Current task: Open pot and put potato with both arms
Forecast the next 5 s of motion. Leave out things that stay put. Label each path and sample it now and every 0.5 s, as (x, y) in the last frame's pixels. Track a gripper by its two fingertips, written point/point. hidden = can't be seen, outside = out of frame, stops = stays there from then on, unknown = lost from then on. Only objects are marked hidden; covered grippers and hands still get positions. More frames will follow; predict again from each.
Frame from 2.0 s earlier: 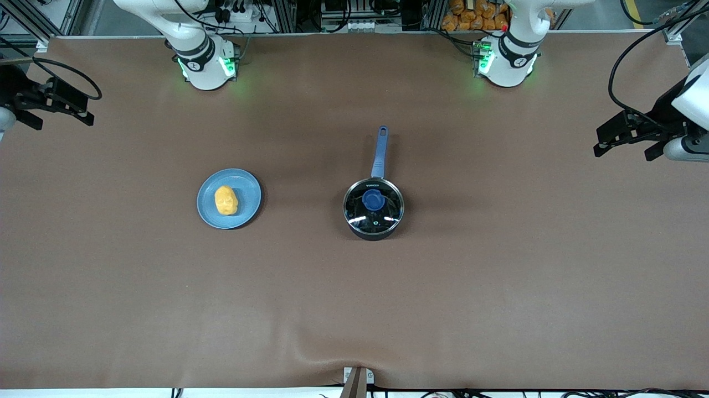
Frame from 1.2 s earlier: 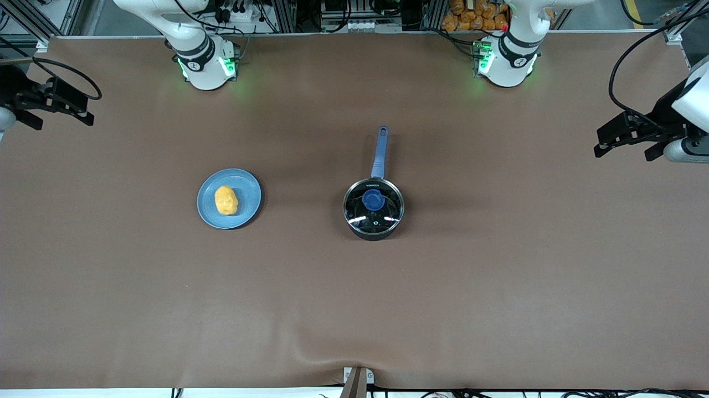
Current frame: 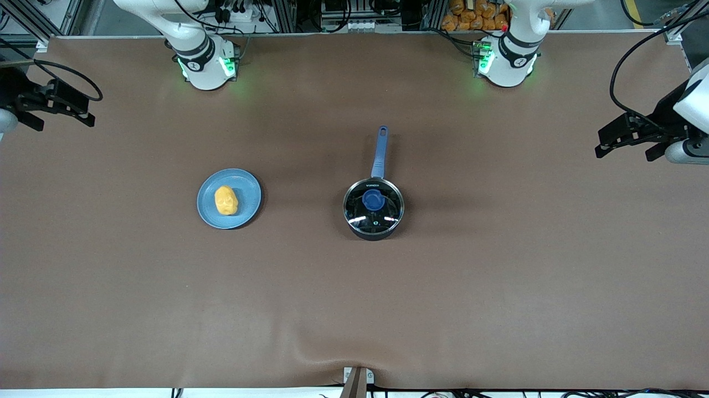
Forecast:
glass lid with blue knob: (373, 206) (373, 206) (373, 206) (373, 206) (373, 206) (373, 206) (373, 206) (373, 206) (384, 208) (455, 210) (505, 199)
robot's left gripper: (599, 154)/(646, 157) (553, 163)/(597, 163) (443, 187)/(481, 184) (388, 196)/(422, 191) (362, 205)/(394, 198) (355, 203)/(385, 196) (356, 203)/(386, 196) (362, 204)/(380, 199) (375, 205)/(389, 200) (447, 211)/(462, 206) (501, 197)/(518, 193)
robot's right gripper: (45, 126)/(92, 122) (45, 127)/(92, 123) (45, 127)/(93, 123) (46, 127)/(93, 123) (45, 127)/(92, 123) (45, 127)/(92, 123) (45, 127)/(92, 123) (45, 127)/(92, 123) (45, 127)/(92, 123) (72, 153)/(115, 150) (110, 187)/(148, 182)

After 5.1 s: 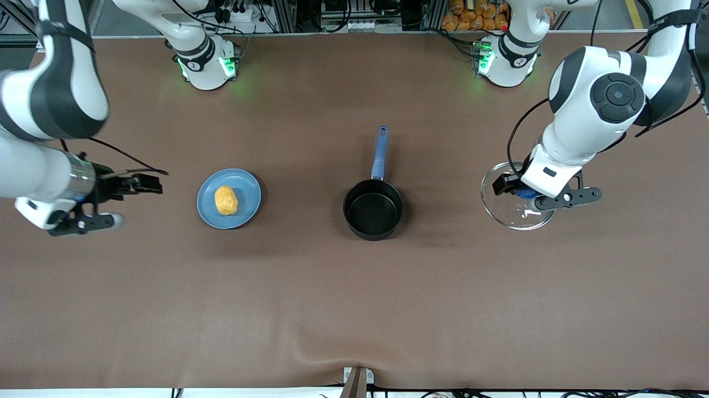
glass lid with blue knob: (517, 196) (511, 208) (497, 224) (495, 227) stops
yellow potato: (226, 200) (226, 200) (226, 200) (226, 201) (226, 203) (227, 205) (256, 211) (320, 215) (365, 213) (376, 209) (376, 207)
robot's left gripper: (509, 194)/(526, 191) (505, 205)/(520, 203) (491, 222)/(505, 220) (487, 225)/(500, 224) (483, 227)/(511, 225) (505, 221)/(538, 217) (543, 176)/(583, 172) (574, 147)/(618, 144) (586, 137)/(632, 135) stops
robot's right gripper: (124, 196)/(160, 190) (165, 207)/(197, 201) (195, 205)/(223, 198) (205, 201)/(232, 193) (213, 202)/(233, 196) (216, 203)/(231, 199) (229, 210)/(247, 207) (310, 210)/(328, 211) (354, 207)/(372, 208) (365, 203)/(382, 203) (368, 205)/(385, 205)

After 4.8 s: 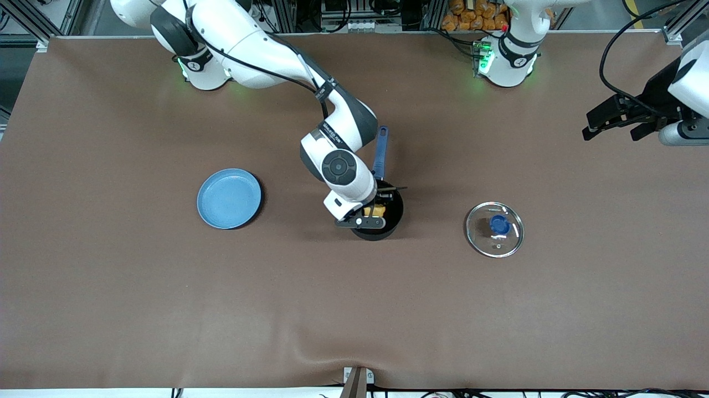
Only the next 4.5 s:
robot's right gripper: (365, 204)/(382, 204) (368, 205)/(385, 206) (361, 205)/(388, 206) (359, 201)/(392, 203) (277, 233)/(311, 244) (196, 224)/(230, 239) (103, 200)/(147, 195) (65, 159)/(113, 152) (59, 138)/(107, 126) (43, 130)/(93, 119)

